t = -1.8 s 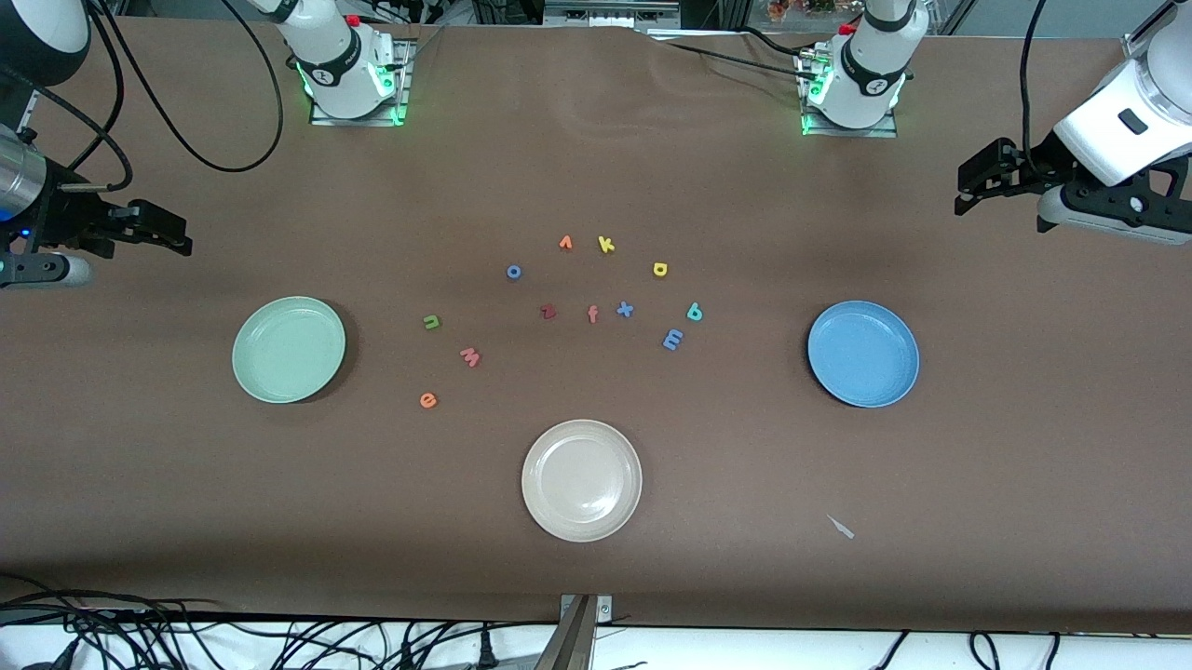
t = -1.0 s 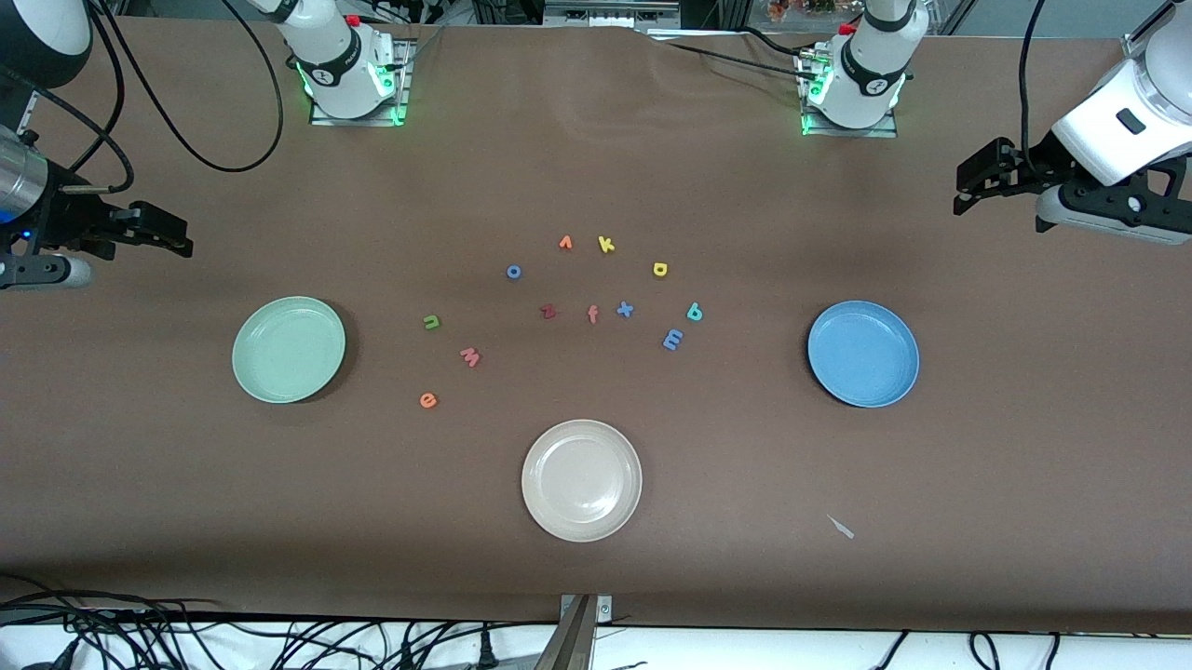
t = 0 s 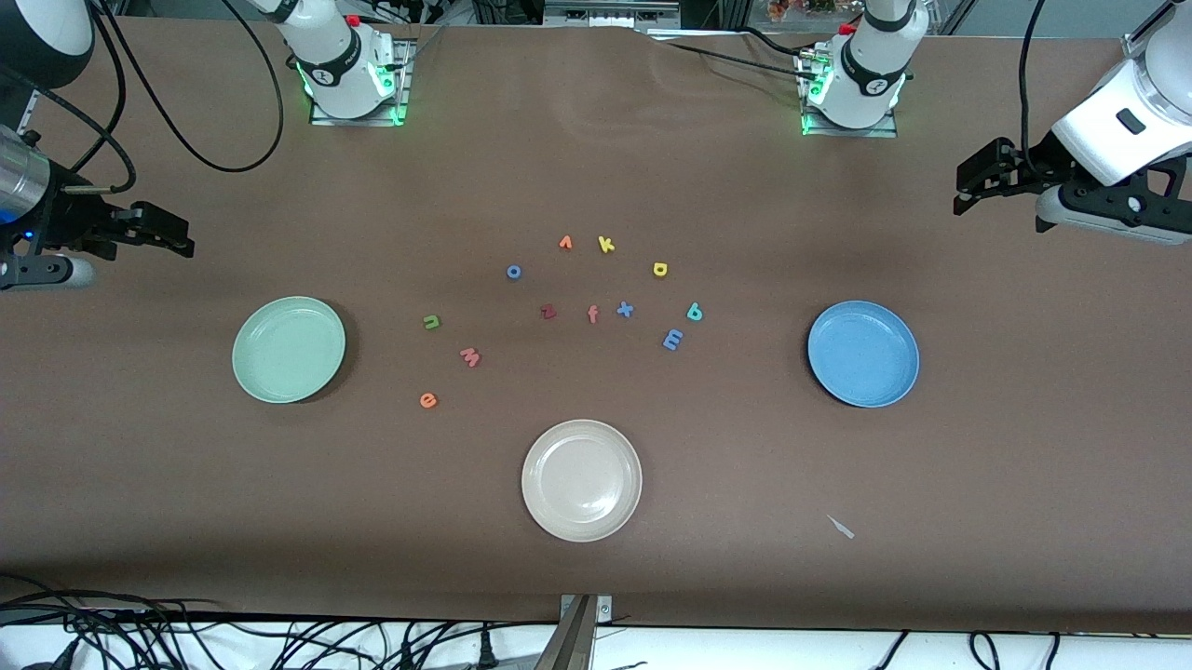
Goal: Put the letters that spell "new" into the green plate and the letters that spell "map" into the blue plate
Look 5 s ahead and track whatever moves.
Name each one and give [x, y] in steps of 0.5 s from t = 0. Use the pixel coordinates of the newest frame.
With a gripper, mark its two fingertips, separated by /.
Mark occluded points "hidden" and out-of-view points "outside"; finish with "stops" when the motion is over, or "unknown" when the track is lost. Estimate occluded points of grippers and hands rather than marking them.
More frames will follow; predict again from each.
robot's right gripper: [118, 254]/[189, 251] [118, 254]/[189, 251] [118, 254]/[189, 251] [118, 254]/[189, 251] [118, 254]/[189, 251] [118, 254]/[189, 251] [119, 254]/[189, 251] [119, 254]/[189, 251] [119, 254]/[189, 251] [129, 260]/[199, 259] [199, 291]/[266, 287]

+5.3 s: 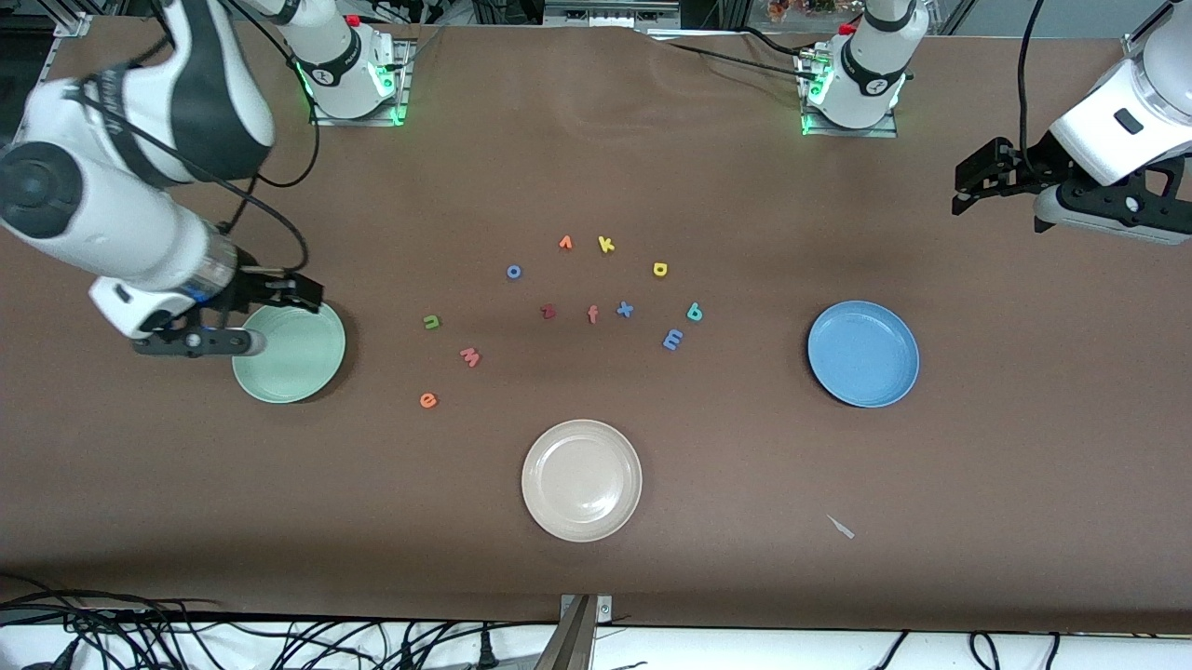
red letter w: [469, 356] [469, 356] [469, 356] [469, 356] [469, 356] [469, 356] hidden hidden hidden [294, 342] [294, 342]
robot's left gripper: [957, 207]/[1033, 223] [953, 212]/[1028, 228] [916, 242]/[986, 260] [832, 309]/[892, 330] [702, 326]/[756, 343] [649, 341]/[695, 357] [641, 332]/[671, 343] [652, 335]/[679, 344] [666, 338]/[679, 342] [742, 333]/[757, 337] [843, 356]/[857, 361]
robot's right gripper: [248, 307]/[312, 307] [328, 333]/[386, 333] [391, 366]/[444, 355] [444, 364]/[490, 345] [450, 370]/[490, 346] [457, 369]/[484, 352] [466, 365]/[477, 358] [424, 350]/[437, 344] [315, 342]/[330, 338] [267, 336]/[282, 336] [277, 338]/[319, 334]

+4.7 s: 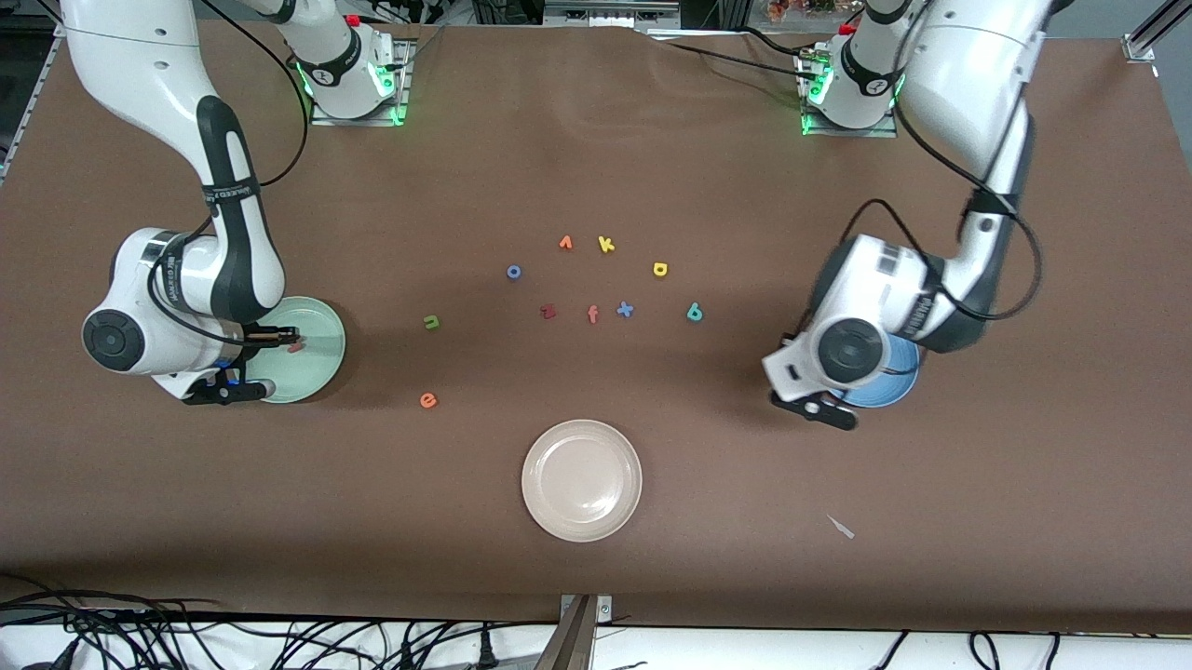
teal letter p: [695, 311] [695, 311] [695, 311] hidden hidden hidden hidden hidden hidden [870, 350] [870, 350]
robot's left gripper: [815, 353]/[830, 358] [835, 356]/[859, 364] [756, 336]/[805, 356] [673, 305]/[719, 321] [678, 307]/[710, 317] [681, 311]/[704, 318] [702, 314]/[717, 318] [811, 350]/[826, 356] [863, 351]/[878, 357] [839, 337]/[879, 357] [704, 283]/[752, 304]
robot's right gripper: [270, 338]/[294, 337] [295, 336]/[344, 333] [368, 336]/[415, 336] [397, 325]/[443, 325] [409, 323]/[444, 322] [416, 323]/[442, 323] [422, 324]/[437, 324] [411, 327]/[425, 326] [307, 336]/[322, 336] [272, 340]/[308, 341] [294, 358]/[346, 354]

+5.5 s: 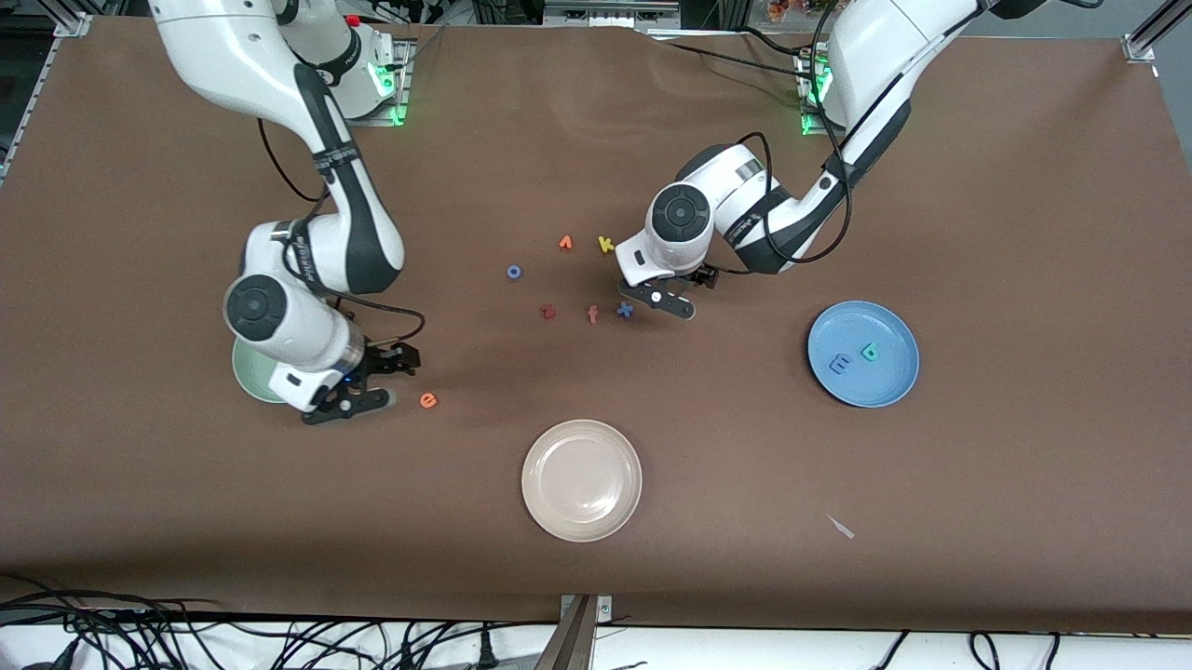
orange letter e: [428, 400] [428, 400] hidden hidden hidden hidden hidden [315, 350] stops
robot's left gripper: [651, 262]/[695, 280] [643, 258]/[688, 273] [647, 275]/[683, 287] [639, 257]/[672, 268] [639, 256]/[666, 266] [645, 259]/[672, 269] [646, 263]/[668, 272] [649, 273]/[669, 282] [660, 279]/[673, 285] [741, 301]/[755, 306] [859, 332]/[875, 338]
robot's right gripper: [356, 383]/[407, 370] [398, 395]/[444, 376] [403, 406]/[446, 384] [414, 409]/[440, 393] [422, 409]/[435, 401] [351, 386]/[365, 379] [293, 349]/[308, 344] [271, 353]/[316, 337] [279, 347]/[328, 334] [310, 336]/[364, 323] [238, 305]/[299, 291]

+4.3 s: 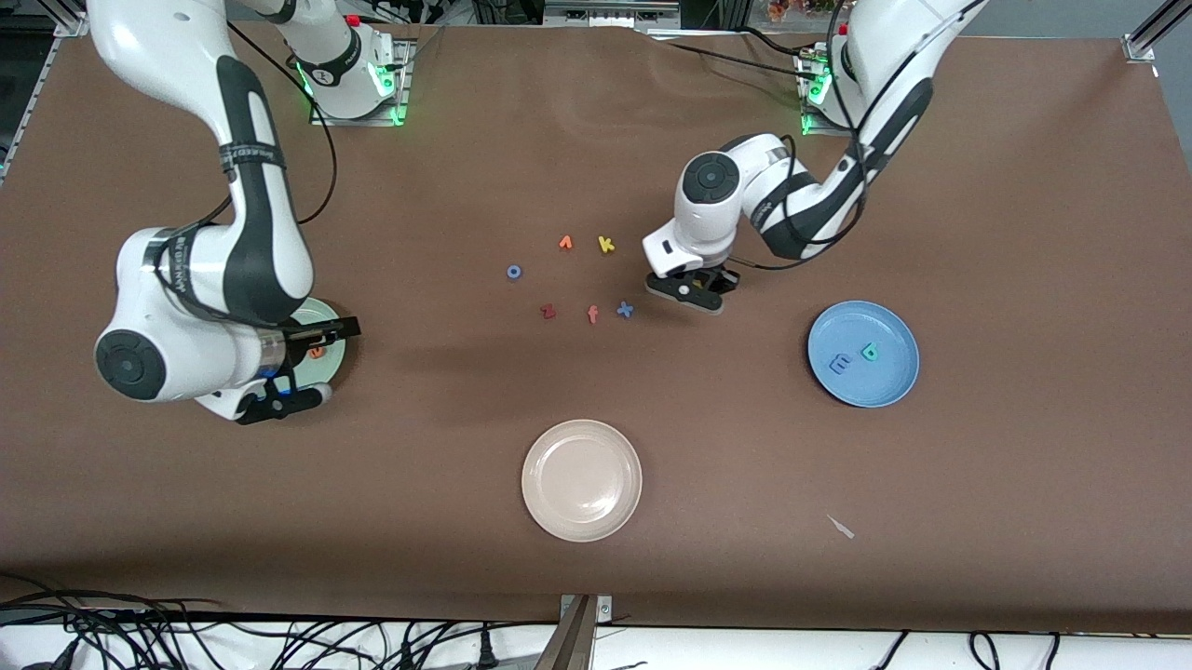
robot's left gripper: [691, 288]/[705, 293] [818, 326]/[833, 332] [864, 332]/[879, 337] [844, 348]/[889, 366] [848, 336]/[908, 358] [878, 320]/[947, 336] [936, 294]/[1011, 302] [959, 272]/[1028, 274] [953, 266]/[1023, 268] [929, 258]/[999, 264] [936, 258]/[1007, 263]
robot's right gripper: [303, 341]/[354, 328] [283, 327]/[341, 312] [158, 259]/[223, 248] [120, 205]/[191, 200] [112, 214]/[186, 218] [93, 215]/[169, 222] [83, 215]/[159, 222] [73, 215]/[148, 224] [81, 219]/[155, 228] stops

